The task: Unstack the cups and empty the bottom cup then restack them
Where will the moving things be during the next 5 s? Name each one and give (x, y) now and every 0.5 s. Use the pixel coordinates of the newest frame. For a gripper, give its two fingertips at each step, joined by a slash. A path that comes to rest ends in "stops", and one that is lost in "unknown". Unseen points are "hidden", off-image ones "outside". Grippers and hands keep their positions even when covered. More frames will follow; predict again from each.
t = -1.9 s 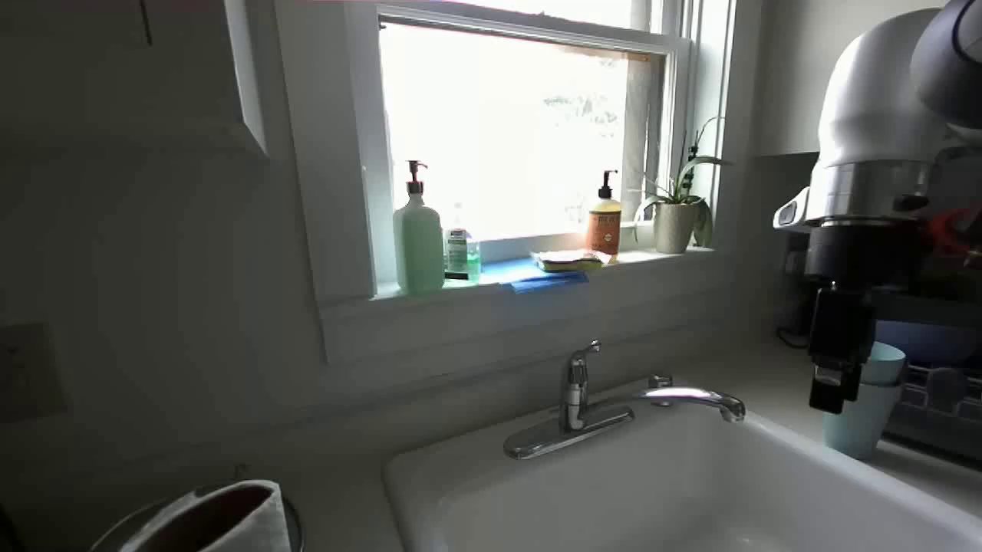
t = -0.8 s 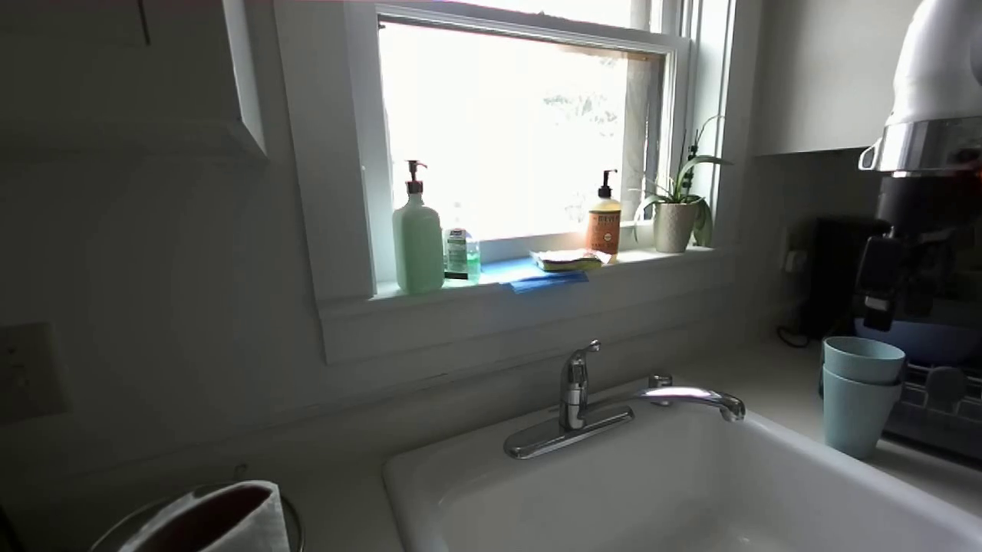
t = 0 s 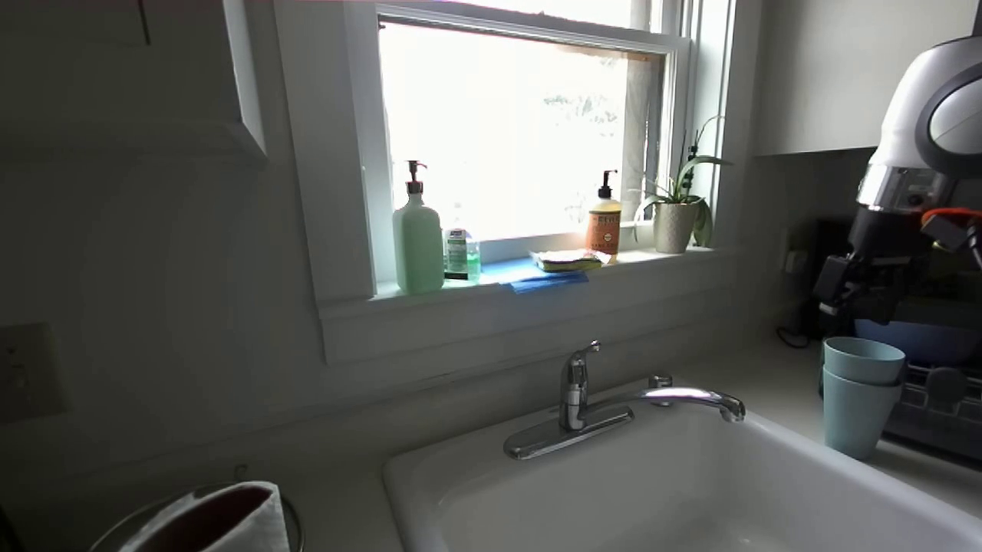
light blue plastic cup: (859, 388) (859, 388) (859, 388) (851, 384) (857, 372) (872, 355) (882, 327) (874, 289) (856, 277) (799, 287) (768, 323)
gripper: (877, 322)/(829, 328) (857, 341)/(810, 348) (836, 358)/(810, 362) (824, 355)/(821, 356) (837, 342)/(835, 342) (853, 328)/(851, 328) (857, 301)/(855, 301) (850, 261)/(847, 262) (838, 252)/(836, 252) (783, 258)/(781, 258) (750, 300)/(748, 300)

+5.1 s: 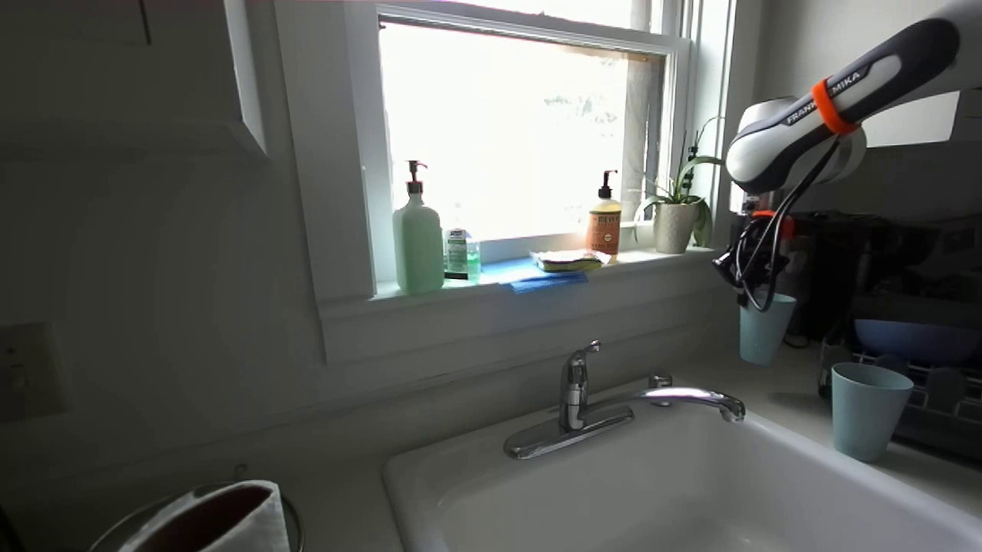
light blue plastic cup: (764, 328) (759, 340) (755, 352) (752, 360) stops
light blue plastic cup: (868, 411) (868, 411) (868, 411) (868, 411) (868, 411) (868, 411) (868, 411) (867, 411) (852, 406) (854, 396) (830, 378)
gripper: (747, 304)/(745, 304) (738, 329)/(736, 329) (741, 334)/(726, 336) (770, 304)/(728, 306) (859, 309)/(792, 313) (867, 343)/(798, 340) (853, 370)/(787, 364) (841, 386)/(804, 383) (829, 385)/(824, 384) (837, 371)/(834, 371) (807, 351)/(803, 351)

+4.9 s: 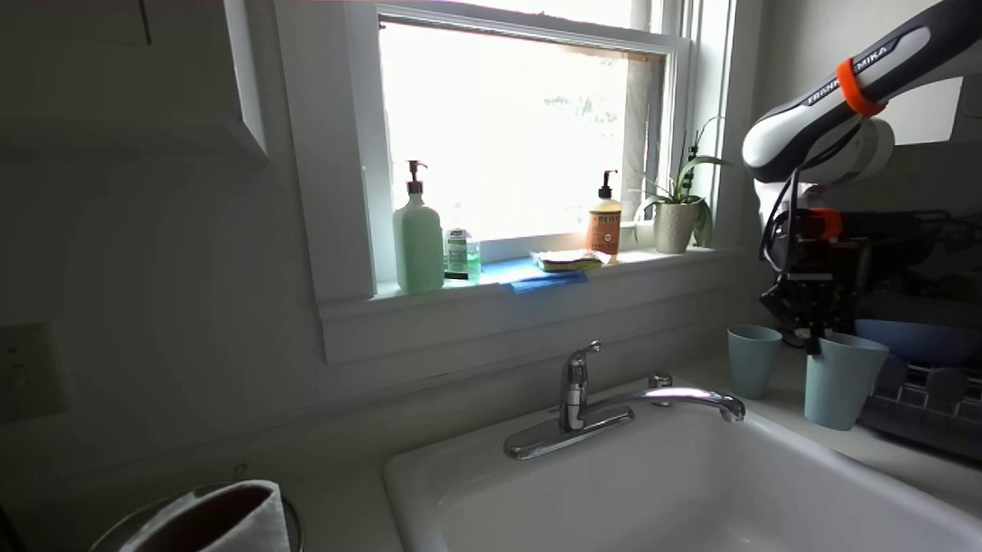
light blue plastic cup: (842, 380) (798, 372) (794, 376) (765, 387) (741, 380) (732, 357) (726, 333) (719, 308) (710, 294) (699, 271) (693, 251)
gripper: (822, 355)/(819, 355) (778, 349)/(774, 349) (779, 354)/(775, 354) (749, 373)/(746, 374) (723, 379)/(720, 380) (717, 360)/(714, 361) (716, 333)/(713, 334) (709, 314)/(706, 315) (701, 302)/(698, 303) (691, 283)/(688, 284) (685, 265)/(682, 266)

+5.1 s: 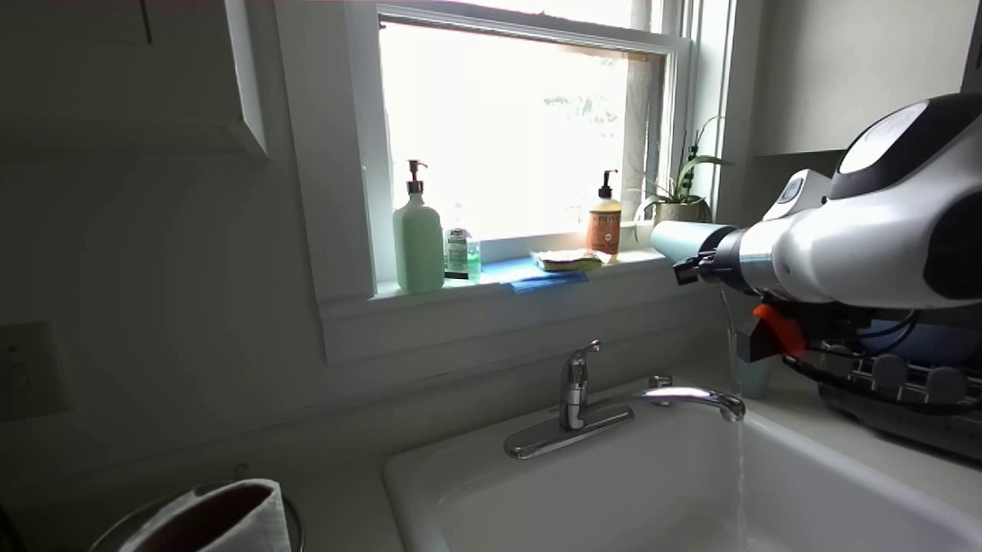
light blue plastic cup: (692, 248) (696, 253) (710, 280) (742, 330) (786, 358) (806, 350) (807, 324) (808, 298) (802, 290) (782, 290) (776, 301)
gripper: (685, 264)/(682, 265) (688, 265)/(686, 266) (697, 298)/(695, 299) (730, 335)/(727, 336) (776, 375)/(773, 375) (792, 329)/(788, 329) (800, 283)/(796, 284) (792, 279)/(788, 279) (787, 274)/(783, 274) (767, 276)/(764, 275) (763, 285)/(760, 284)

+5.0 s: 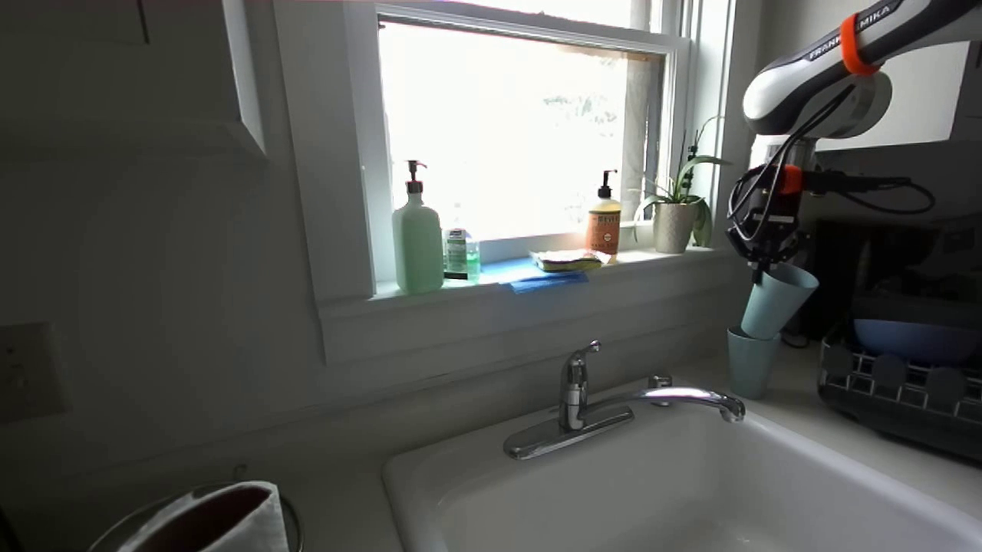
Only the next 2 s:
light blue plastic cup: (776, 301) (776, 313) (766, 337) (758, 357) (758, 357)
gripper: (763, 285)/(760, 284) (766, 294)/(763, 294) (763, 301)/(750, 301) (766, 295)/(726, 295) (781, 277)/(730, 278)

